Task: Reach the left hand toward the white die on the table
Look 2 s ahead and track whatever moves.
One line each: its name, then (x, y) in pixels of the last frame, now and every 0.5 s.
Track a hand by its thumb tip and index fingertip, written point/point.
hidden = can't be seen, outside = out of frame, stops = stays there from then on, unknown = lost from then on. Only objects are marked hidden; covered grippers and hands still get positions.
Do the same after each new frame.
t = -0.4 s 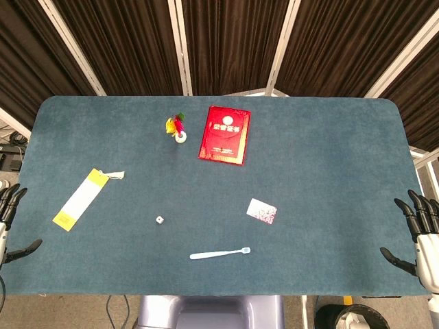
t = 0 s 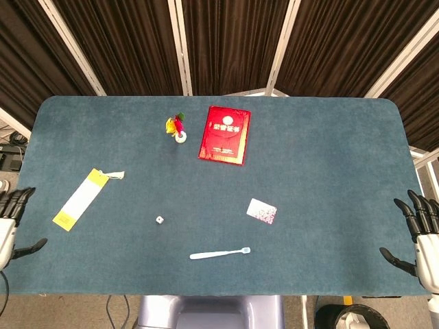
left robot hand: (47, 240)/(35, 188) (108, 229)/(120, 200) (134, 238)/(147, 213) (146, 242)/(160, 219) (145, 245)/(159, 221)
right robot hand: (381, 249)/(394, 199) (385, 246)/(399, 197) (386, 245)/(401, 195) (389, 244)/(404, 195) (389, 244)/(405, 195)

